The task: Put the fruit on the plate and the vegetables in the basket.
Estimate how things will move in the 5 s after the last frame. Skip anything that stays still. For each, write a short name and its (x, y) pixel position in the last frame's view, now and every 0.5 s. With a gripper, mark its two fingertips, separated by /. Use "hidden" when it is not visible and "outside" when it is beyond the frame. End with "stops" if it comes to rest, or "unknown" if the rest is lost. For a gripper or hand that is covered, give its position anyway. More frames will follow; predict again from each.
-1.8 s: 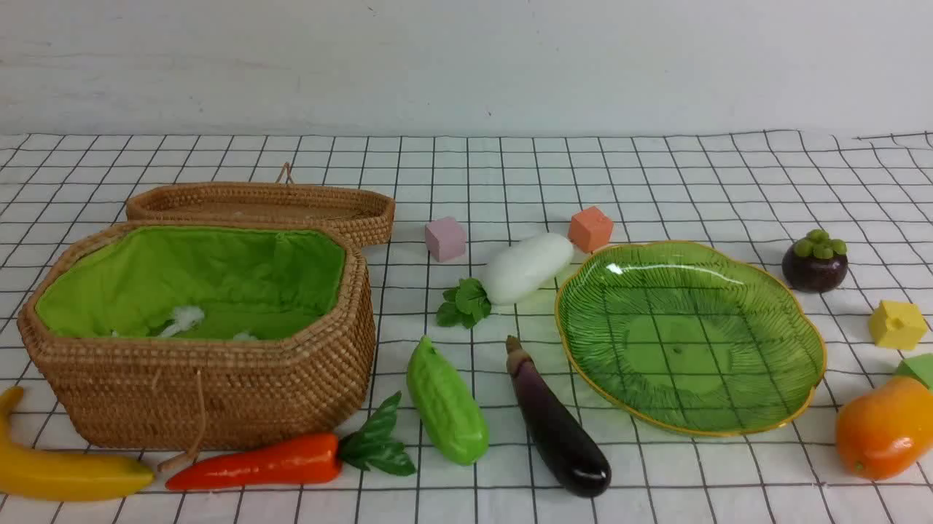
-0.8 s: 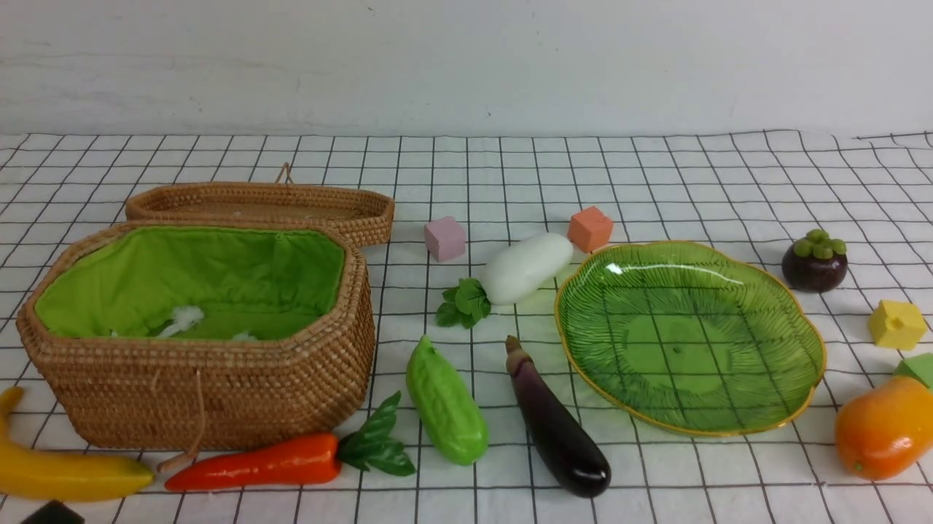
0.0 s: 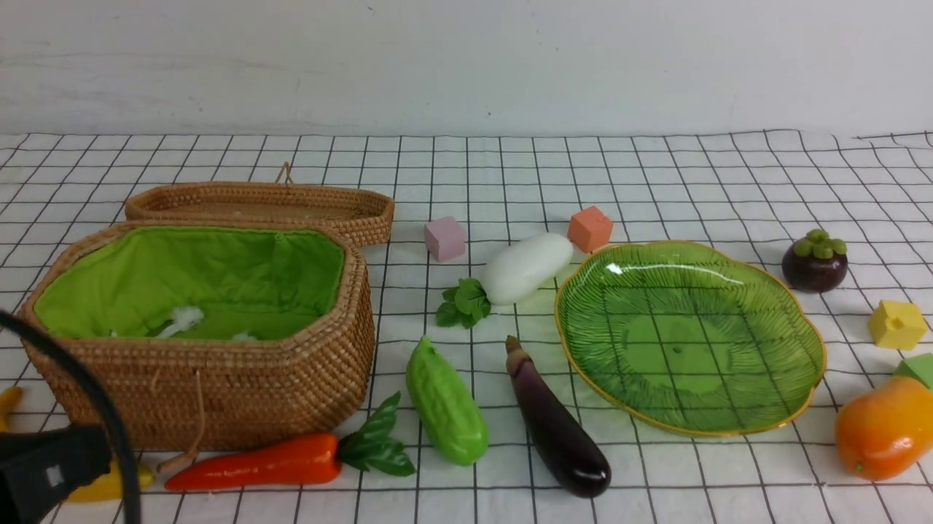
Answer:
yellow banana: (55, 466) (55, 466) (55, 466) (55, 466) (55, 466) (55, 466) (50, 471) (33, 491) (3, 429) (259, 298) (472, 300)
robot's left gripper: (96, 453)/(96, 453) (92, 487)/(92, 487) (14, 482)/(14, 482) outside outside outside outside outside outside (222, 213)/(266, 212) (588, 210)/(623, 220)

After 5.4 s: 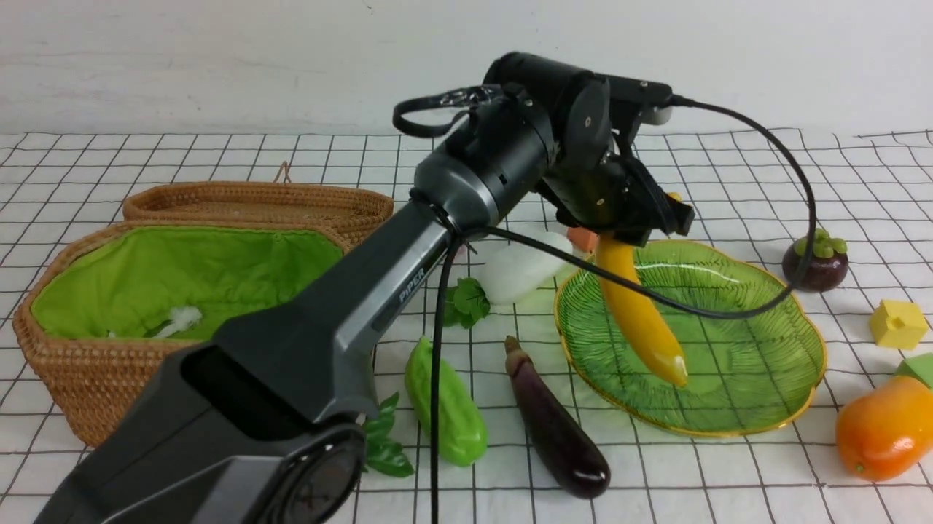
yellow banana: (641, 301) (652, 327) (646, 338) stops
orange carrot with leaves: (292, 458) (292, 458) (292, 458) (292, 458) (292, 458) (292, 458) (292, 458) hidden hidden (289, 515) (242, 410)
robot's left gripper: (613, 230)/(646, 239) (616, 257)/(676, 276) (536, 153)/(536, 153) (285, 500)/(287, 503) outside (300, 495)/(310, 522) (299, 452)/(317, 512) (303, 440)/(316, 501) outside outside (266, 354)/(278, 413)

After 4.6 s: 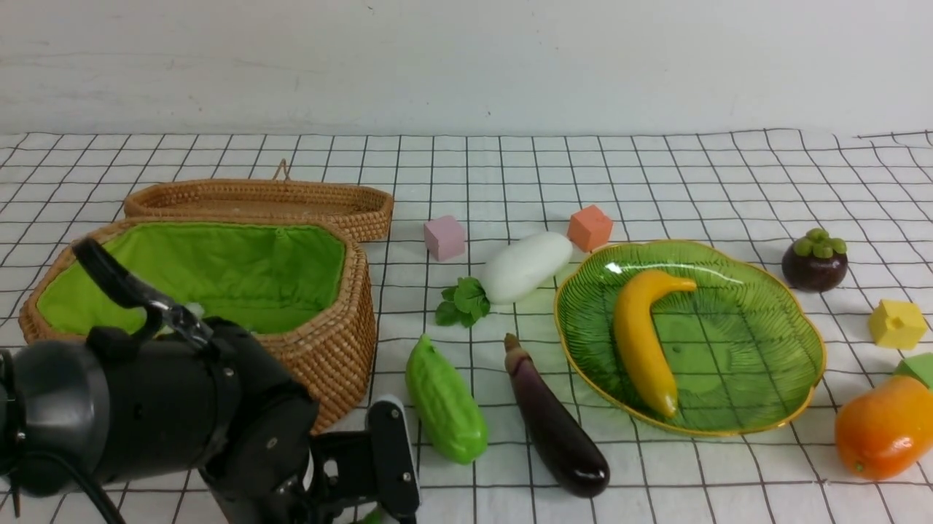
orange carrot with leaves: (289, 515) (230, 384) (172, 252) (221, 303) hidden hidden hidden (241, 323) stops
green bitter gourd: (446, 403) (446, 403) (446, 403) (446, 403) (446, 403) (446, 404) (453, 396) (435, 321) (228, 208) (195, 262) (206, 283)
robot's left gripper: outside (221, 252)/(239, 309) (182, 214)/(200, 273) (345, 321)/(367, 333) (467, 417)/(515, 432) (423, 401)/(487, 413) (422, 408)/(471, 420) (451, 296)/(505, 331) (212, 201)/(229, 252) (188, 242)/(203, 295) (238, 244)/(254, 257)
robot's right gripper: outside (930, 398)/outside outside outside outside outside outside outside outside outside outside

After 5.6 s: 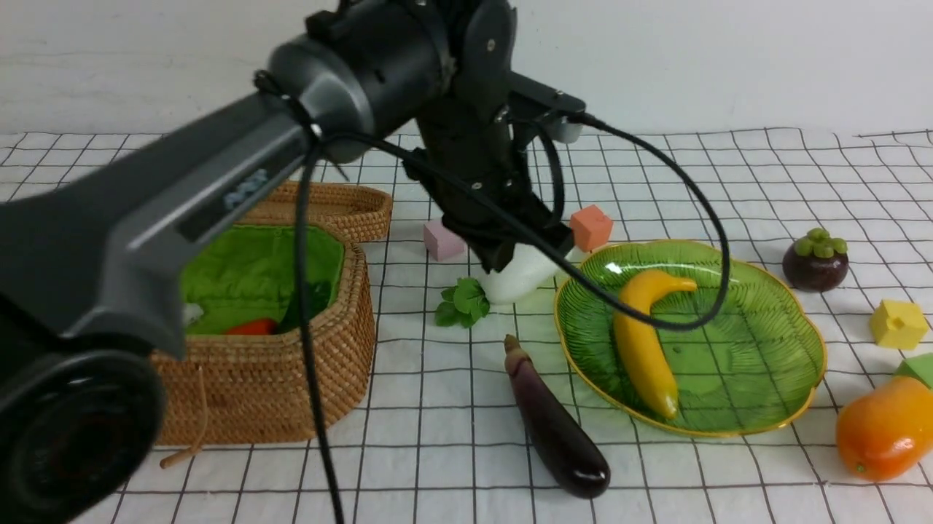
white radish with leaves: (513, 275) (513, 275) (511, 272) (509, 269) (490, 199) (318, 211) (190, 248) (196, 271) (226, 297) hidden (226, 297)
purple eggplant: (557, 422) (557, 422) (557, 422) (557, 422) (557, 422) (557, 422) (557, 422) (557, 422) (557, 422) (557, 422) (519, 423)
robot's left gripper: (499, 259)/(504, 262) (488, 267)/(530, 300) (495, 248)/(535, 281) (487, 271)/(522, 303) (465, 245)/(502, 275) (313, 158)/(343, 216) (160, 236)/(174, 293) (152, 225)/(184, 284) (421, 370)/(423, 371) (525, 433)/(610, 439) (502, 464)/(559, 474)

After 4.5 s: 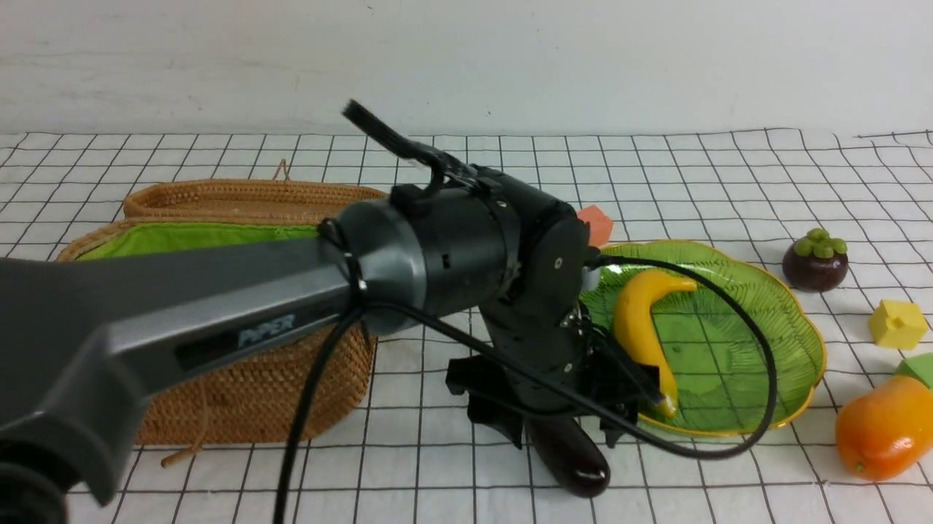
purple eggplant: (557, 422) (519, 423) (469, 320) (273, 221) (220, 294) (225, 312) stops
orange mango: (888, 428) (888, 428) (888, 428) (888, 428) (888, 428) (888, 428) (888, 428) (891, 430) (893, 418) (827, 376) (748, 342)
robot's left gripper: (525, 433)/(610, 439) (502, 464)/(559, 474) (439, 366)/(490, 391) (203, 199)/(229, 246) (135, 255)/(158, 305) (227, 207)/(246, 217) (263, 427)/(263, 427) (232, 455)/(232, 455) (232, 455)/(232, 455) (235, 448)/(235, 448) (229, 459)/(230, 459)
robot's right gripper: outside outside outside outside outside (833, 401)/(864, 377) (920, 367)/outside (871, 393)/outside (852, 436)/(922, 472) (722, 312)/(784, 319) (713, 255)/(782, 260)

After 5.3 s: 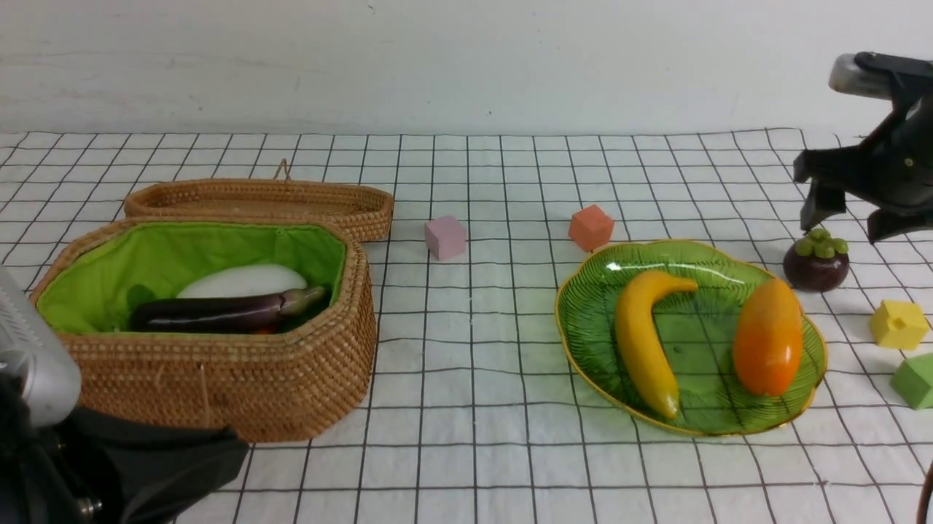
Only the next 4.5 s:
orange mango: (768, 338) (722, 320) stops
dark purple mangosteen: (815, 263) (815, 263) (832, 244) (799, 280) (738, 348) (726, 365) (713, 382) (709, 389) stops
robot's left gripper: (229, 454)/(230, 455) (228, 452)/(229, 453) (226, 450)/(227, 451) (220, 438)/(221, 440) (221, 440)/(223, 444) (210, 416)/(211, 418) (88, 512)/(88, 512) outside outside outside
robot's right gripper: (800, 226)/(863, 235) (781, 261)/(844, 270) (784, 282)/(843, 288) (725, 278)/(792, 281) (685, 358)/(759, 358) (786, 294)/(847, 291) outside outside outside outside

